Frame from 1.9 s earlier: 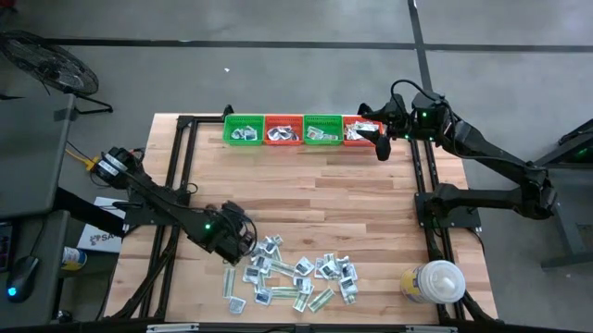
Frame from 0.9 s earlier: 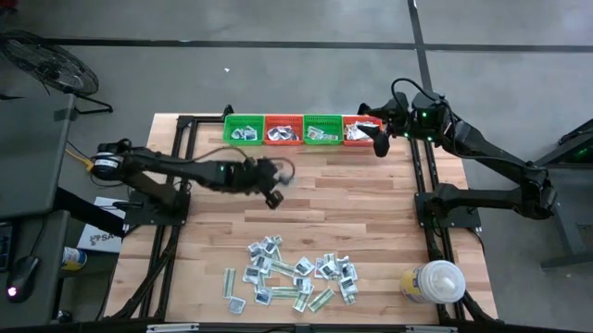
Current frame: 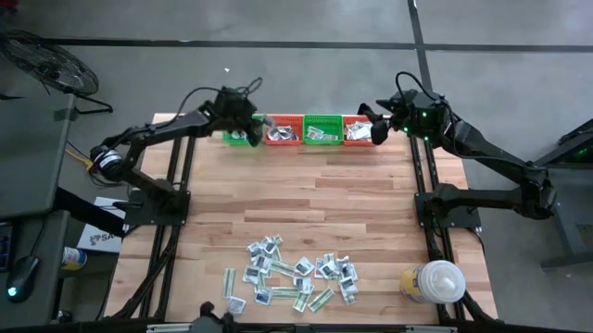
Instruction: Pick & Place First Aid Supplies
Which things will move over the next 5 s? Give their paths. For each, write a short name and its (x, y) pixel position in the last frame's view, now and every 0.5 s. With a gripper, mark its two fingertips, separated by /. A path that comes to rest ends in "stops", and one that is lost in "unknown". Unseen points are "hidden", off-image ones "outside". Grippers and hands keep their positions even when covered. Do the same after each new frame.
square blue-white wipe packet: (270, 121) (275, 116) (280, 119) (281, 123) (281, 129) stops
robot's left gripper: (263, 123)/(263, 123) (269, 116)/(269, 116) (272, 115)/(272, 115) (273, 124)/(273, 124) (272, 123)/(273, 126) (268, 117)/(268, 121) (263, 129)/(263, 133) (250, 166)/(251, 170) (254, 213)/(254, 218) (266, 232)/(268, 236) (263, 244)/(265, 247)
robot's right gripper: (364, 113)/(375, 103) (366, 110)/(377, 101) (367, 108)/(379, 100) (367, 108)/(379, 100) (366, 110)/(378, 102) (365, 113)/(376, 104) (369, 122)/(379, 112) (376, 138)/(384, 127) (374, 145)/(380, 132) (374, 150)/(378, 137) (377, 153)/(381, 140)

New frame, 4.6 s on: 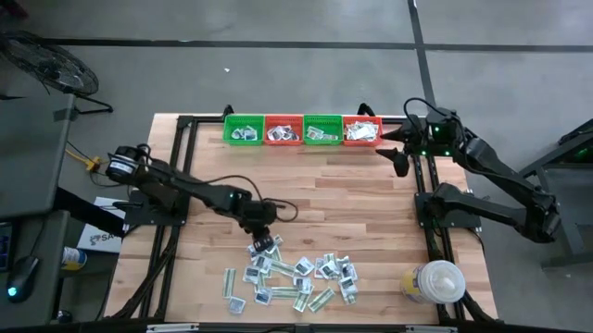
square blue-white wipe packet: (268, 245) (268, 244) (268, 241) (267, 238) (267, 235) (268, 232) (270, 230) (271, 228) (274, 229) (279, 227) (281, 225)
long wrapped adhesive bandage: (275, 251) (275, 250) (275, 248) (274, 244) (273, 240) (273, 239) (273, 239) (273, 239) (275, 239) (278, 237) (280, 236)
long wrapped adhesive bandage: (271, 244) (271, 244) (270, 243) (270, 241) (269, 239) (270, 238) (271, 237) (271, 236) (275, 236) stops
robot's left gripper: (266, 235)/(268, 239) (263, 243)/(265, 247) (263, 236)/(266, 240) (262, 233)/(264, 237) (261, 228)/(263, 231) (260, 225)/(262, 229) (263, 221)/(265, 225) (262, 227)/(263, 231) (264, 228)/(265, 232) (267, 228)/(267, 230) (269, 228)/(269, 228)

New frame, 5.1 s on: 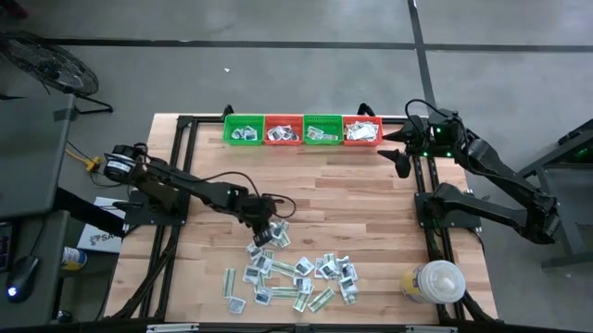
square blue-white wipe packet: (281, 225) (280, 204) (278, 173) (275, 142) (274, 118) (275, 122) (275, 125) (276, 131) stops
robot's left gripper: (270, 228)/(270, 228) (275, 202)/(275, 202) (277, 158)/(277, 158) (261, 117)/(261, 117) (270, 117)/(270, 117) (273, 119)/(273, 119) (270, 124)/(270, 125) (272, 123)/(274, 126) (268, 143)/(268, 148) (263, 190)/(264, 195) (269, 213)/(271, 216)
robot's right gripper: (376, 152)/(381, 139) (376, 150)/(381, 137) (377, 142)/(383, 130) (381, 130)/(391, 120) (387, 123)/(399, 114) (391, 119)/(404, 112) (392, 118)/(405, 112) (390, 119)/(403, 113) (387, 122)/(399, 115) (378, 135)/(387, 125) (376, 141)/(382, 131)

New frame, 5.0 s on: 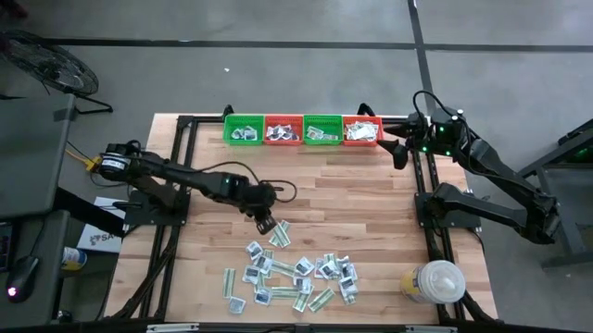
long wrapped adhesive bandage: (280, 235) (280, 235) (280, 235) (279, 234) (278, 234) (281, 231) (305, 200) (322, 147) (330, 134) stops
robot's left gripper: (269, 213)/(271, 216) (274, 219)/(278, 227) (272, 225)/(275, 234) (268, 229)/(269, 231) (268, 230)/(268, 230) (274, 227)/(274, 227) (305, 188)/(305, 188) (313, 141)/(313, 141) (318, 128)/(318, 128) stops
robot's right gripper: (376, 141)/(382, 131) (375, 142)/(381, 132) (375, 143)/(381, 132) (375, 143)/(381, 132) (375, 143)/(381, 132) (375, 144)/(381, 133) (373, 145)/(377, 133) (357, 151)/(358, 138) (337, 148)/(338, 135) (327, 143)/(328, 133) (328, 137)/(328, 137)

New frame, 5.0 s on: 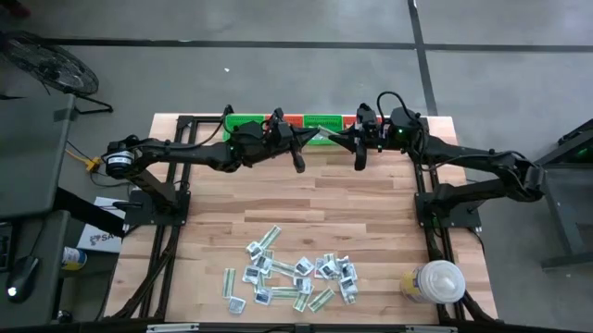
long wrapped adhesive bandage: (331, 134) (329, 130) (347, 109) (356, 117) (362, 126) (362, 130) (362, 130) (362, 130) (361, 130) (361, 130) hidden
robot's left gripper: (319, 130)/(319, 130) (317, 124)/(320, 132) (297, 105)/(302, 116) (279, 86)/(284, 96) (261, 73)/(265, 82) (251, 67)/(256, 77) (252, 72)/(256, 81) (253, 72)/(257, 82) (256, 76)/(259, 86) (262, 127)/(261, 137) (268, 172)/(267, 182)
robot's right gripper: (328, 137)/(328, 137) (330, 133)/(330, 133) (346, 114)/(346, 114) (357, 114)/(357, 114) (356, 128)/(356, 128) (358, 130)/(359, 130) (360, 129)/(366, 128) (360, 125)/(367, 124) (365, 119)/(372, 116) (352, 120)/(357, 114) (353, 136)/(356, 128)

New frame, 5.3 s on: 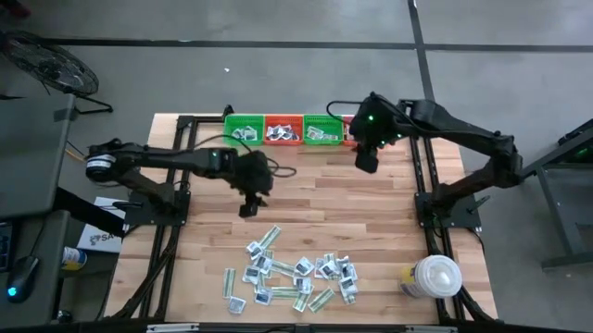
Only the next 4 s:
robot's left gripper: (269, 197)/(268, 206) (270, 210)/(267, 219) (275, 214)/(269, 222) (277, 223)/(271, 231) (278, 222)/(272, 231) (277, 224)/(272, 231) (272, 231)/(271, 232) (276, 222)/(276, 222) (303, 176)/(303, 176)
robot's right gripper: (352, 150)/(354, 142) (349, 169)/(350, 160) (347, 177)/(350, 169) (346, 184)/(350, 175) (346, 187)/(350, 179) (346, 186)/(350, 178) (346, 187)/(350, 178) (347, 184)/(351, 175) (345, 175)/(350, 166)

